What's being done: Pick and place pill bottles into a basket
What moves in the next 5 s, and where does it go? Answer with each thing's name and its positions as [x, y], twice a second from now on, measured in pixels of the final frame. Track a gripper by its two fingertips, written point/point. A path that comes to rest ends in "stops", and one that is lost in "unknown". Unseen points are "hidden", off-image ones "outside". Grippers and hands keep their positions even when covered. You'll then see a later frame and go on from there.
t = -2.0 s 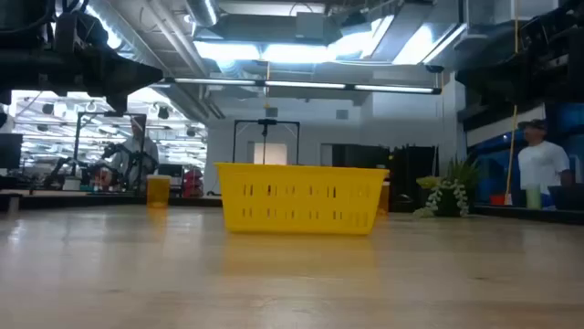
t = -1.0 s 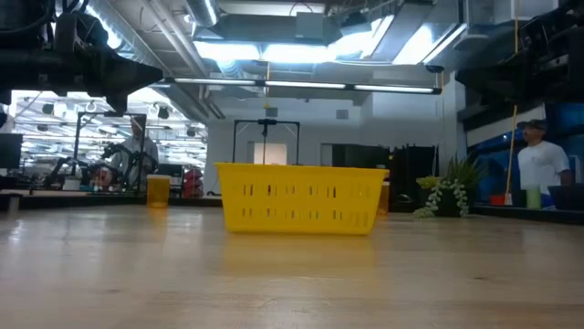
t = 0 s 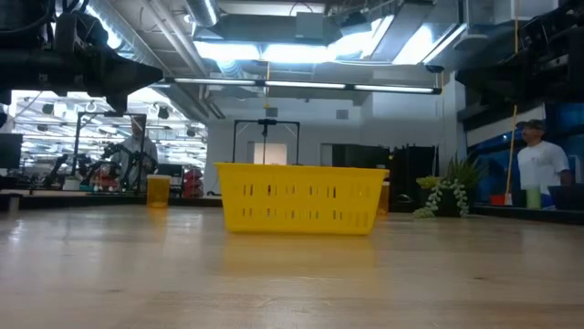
robot's left gripper: [163, 76]/[162, 76] [163, 76]/[162, 76] [163, 76]/[162, 76] [163, 76]/[162, 76] [163, 76]/[162, 76] [163, 76]/[162, 76] [163, 76]/[163, 76] [163, 85]/[162, 85] [162, 88]/[162, 88] [169, 87]/[169, 87] [187, 108]/[187, 108]
robot's right gripper: [458, 78]/[457, 78] [458, 78]/[457, 78] [458, 78]/[457, 78] [458, 78]/[457, 79] [458, 78]/[457, 78] [458, 77]/[457, 78] [458, 75]/[457, 76] [458, 72]/[457, 73] [451, 78]/[451, 79] [444, 76]/[444, 77] [425, 98]/[425, 98]

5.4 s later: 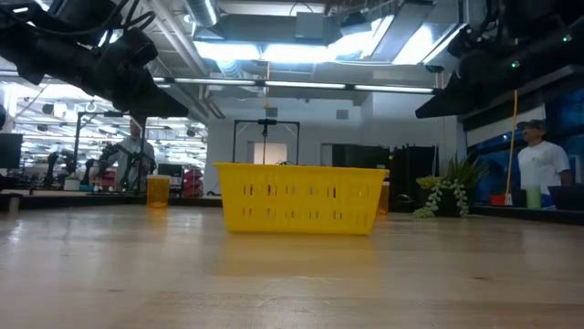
orange pill bottle with white cap: [379, 198] [379, 198] [379, 198] [379, 198] [379, 198] [379, 198] [378, 198] [377, 198] [376, 198] [375, 198] [369, 179]
robot's right gripper: [417, 115]/[418, 117] [414, 118]/[417, 122] [410, 143]/[418, 148] [400, 170]/[411, 171] [388, 182]/[404, 182] [376, 191]/[393, 190] [369, 195]/[386, 194] [363, 194]/[380, 192] [367, 197]/[380, 195] [367, 196]/[379, 195] [361, 180]/[371, 179]

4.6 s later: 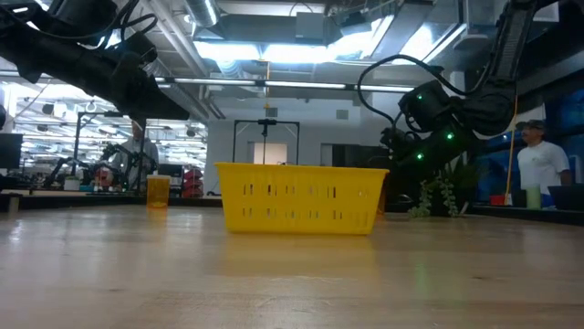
orange pill bottle with white cap: [375, 198] [366, 172] [367, 133] [380, 100] [379, 83] [376, 69] [368, 68] [350, 103] [333, 138] [320, 165] [322, 171]
robot's right gripper: [367, 196]/[379, 195] [359, 170]/[370, 170] [363, 128]/[370, 130] [380, 90]/[381, 97] [383, 69]/[381, 79] [375, 61]/[370, 73] [366, 47]/[360, 64] [330, 88]/[324, 101] [315, 142]/[314, 147] [318, 163]/[317, 166] [319, 167]/[319, 168]

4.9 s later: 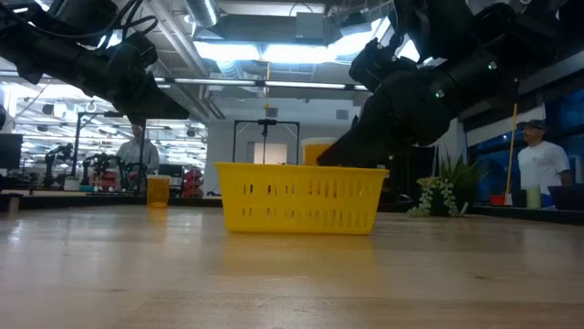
orange pill bottle with white cap: [321, 170] [323, 175] [322, 183] [320, 193] stops
robot's left gripper: [188, 116]/[188, 116] [188, 116]/[188, 116] [188, 116]/[188, 116] [188, 116]/[188, 116] [188, 116]/[188, 116] [187, 118]/[187, 118] [188, 118]/[188, 118] [194, 127]/[194, 127] [200, 123]/[198, 119] [200, 121]/[203, 116] [200, 140]/[203, 134]
robot's right gripper: [319, 167]/[318, 168] [321, 173]/[320, 173] [321, 173]/[320, 173] [322, 174]/[320, 173] [318, 152]/[317, 154] [335, 54]/[331, 71] [352, 71]/[350, 76] [355, 91]/[355, 94] [355, 96]/[355, 98] [353, 101]/[354, 103] [355, 90]/[357, 92]

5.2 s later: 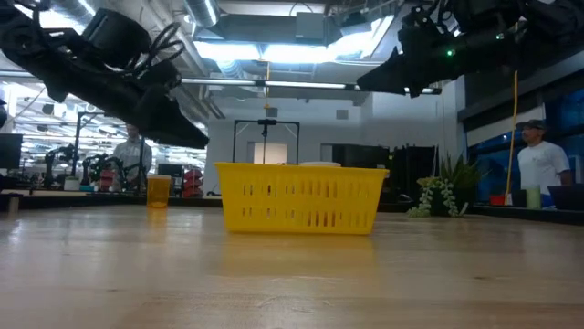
orange pill bottle with white cap: hidden hidden hidden hidden hidden hidden hidden hidden [225, 126] [226, 114] [227, 98]
robot's left gripper: [206, 147]/[209, 143] [214, 175]/[223, 175] [228, 189]/[239, 192] [233, 186]/[243, 189] [238, 195]/[248, 198] [239, 194]/[249, 197] [241, 195]/[248, 197] [244, 184]/[251, 185] [236, 139]/[238, 136] [221, 103]/[215, 96] [234, 92]/[224, 81]

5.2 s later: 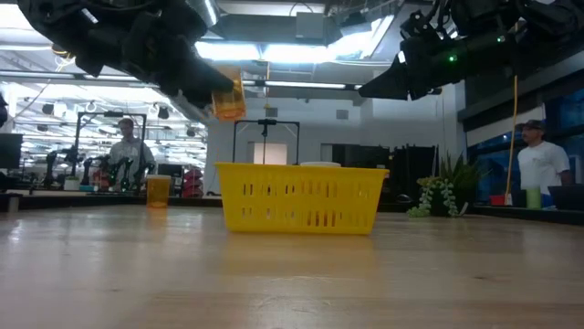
orange pill bottle with white cap: [227, 92] [247, 72] [274, 91] [274, 135] [276, 149] [277, 163] [276, 175] [275, 187] [273, 195] stops
robot's left gripper: [242, 97]/[234, 87] [260, 78]/[252, 61] [287, 103]/[287, 92] [285, 151]/[287, 146] [291, 160]/[293, 157] [286, 164]/[289, 163] [286, 164]/[290, 163] [287, 163]/[289, 164] [288, 156]/[290, 159] [267, 100]/[267, 98] [223, 109]/[224, 110]
robot's right gripper: [359, 94]/[361, 96] [364, 107]/[365, 109] [364, 103]/[364, 107] [366, 96]/[365, 100] [366, 96]/[365, 100] [367, 97]/[365, 101] stops

